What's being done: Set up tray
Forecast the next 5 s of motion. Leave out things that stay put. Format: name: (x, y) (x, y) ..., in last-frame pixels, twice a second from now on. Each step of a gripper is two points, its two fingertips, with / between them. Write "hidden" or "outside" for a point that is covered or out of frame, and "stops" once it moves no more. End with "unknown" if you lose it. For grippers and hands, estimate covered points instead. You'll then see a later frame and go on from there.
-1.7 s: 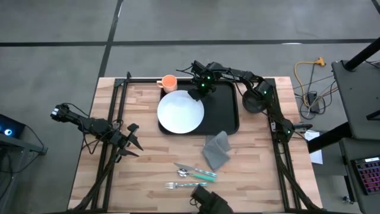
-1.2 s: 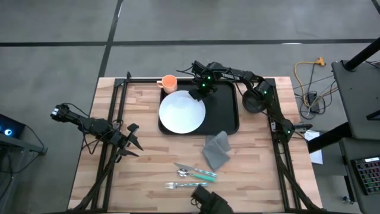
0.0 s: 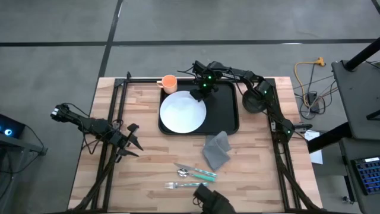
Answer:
black bowl: (255, 101) (255, 101) (255, 101) (255, 101) (255, 101) (255, 101) (255, 101) (254, 101) (253, 99) (249, 98) (233, 96)
robot's right gripper: (198, 102)/(200, 101) (201, 96)/(203, 95) (205, 87)/(208, 86) (218, 85)/(220, 83) (229, 92)/(232, 92) (240, 101)/(243, 100) (242, 105)/(244, 105) (242, 107)/(244, 106) (242, 107)/(243, 106) (238, 104)/(238, 104) (228, 105)/(228, 105)

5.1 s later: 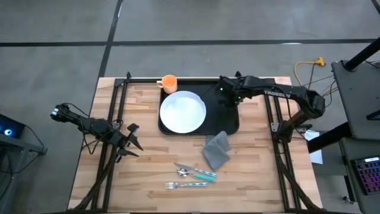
black bowl: (230, 96) (208, 101) (200, 102) (192, 103) (183, 103) stops
robot's right gripper: (225, 105)/(225, 105) (211, 112)/(211, 112) (197, 111)/(197, 111) (190, 116)/(190, 116) (190, 118)/(190, 118) (187, 118)/(187, 118) (188, 118)/(188, 118) (189, 119)/(189, 119) (188, 118)/(188, 117) stops

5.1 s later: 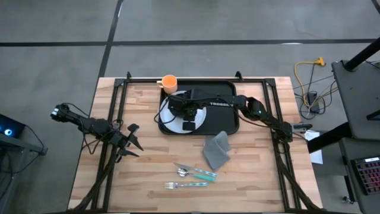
robot's right gripper: (187, 117)/(188, 115) (178, 136)/(178, 133) (206, 158)/(204, 157) (205, 114)/(205, 111) (225, 130)/(224, 128) (234, 130)/(233, 128) (236, 127)/(235, 124) (230, 128)/(230, 125) (225, 138)/(225, 136) (222, 150)/(222, 148) (219, 152)/(219, 150)

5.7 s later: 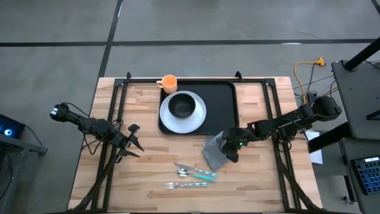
gray cloth napkin: (217, 150) (217, 150) (215, 151) (214, 139) (215, 108) (215, 91) (218, 98) (224, 107) stops
robot's right gripper: (221, 152)/(222, 150) (220, 153)/(221, 149) (219, 153)/(219, 152) (216, 138)/(216, 138) (222, 102)/(222, 102) (218, 80)/(218, 80) (216, 97)/(216, 97) (227, 108)/(227, 108) (228, 115)/(229, 114) (235, 111)/(238, 108) (227, 110)/(229, 106)

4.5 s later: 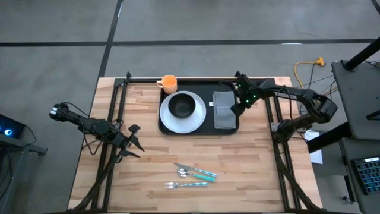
robot's right gripper: (235, 111)/(238, 108) (227, 110)/(229, 106) (221, 107)/(223, 104) (222, 110)/(223, 106) (222, 114)/(223, 111) (220, 115)/(221, 111) (220, 110)/(221, 107) (213, 127)/(214, 124) (206, 142)/(207, 139) (199, 162)/(199, 159) (193, 181)/(193, 178)

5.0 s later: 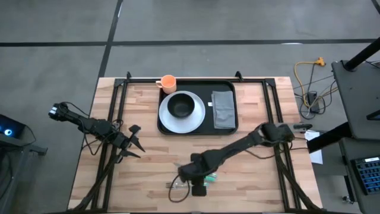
fork with teal handle: (186, 185) (186, 185) (186, 185) (186, 185) (186, 185) (187, 176) (187, 166) (190, 153) (204, 135) (218, 117) (218, 111)
robot's right gripper: (193, 181)/(193, 178) (188, 186)/(188, 182) (188, 189)/(188, 185) (190, 187)/(190, 184) (191, 187)/(191, 184) (189, 186)/(189, 186) (184, 176)/(184, 175) (193, 157)/(193, 157) (205, 141)/(205, 141) (219, 121)/(219, 121) (218, 113)/(218, 113)

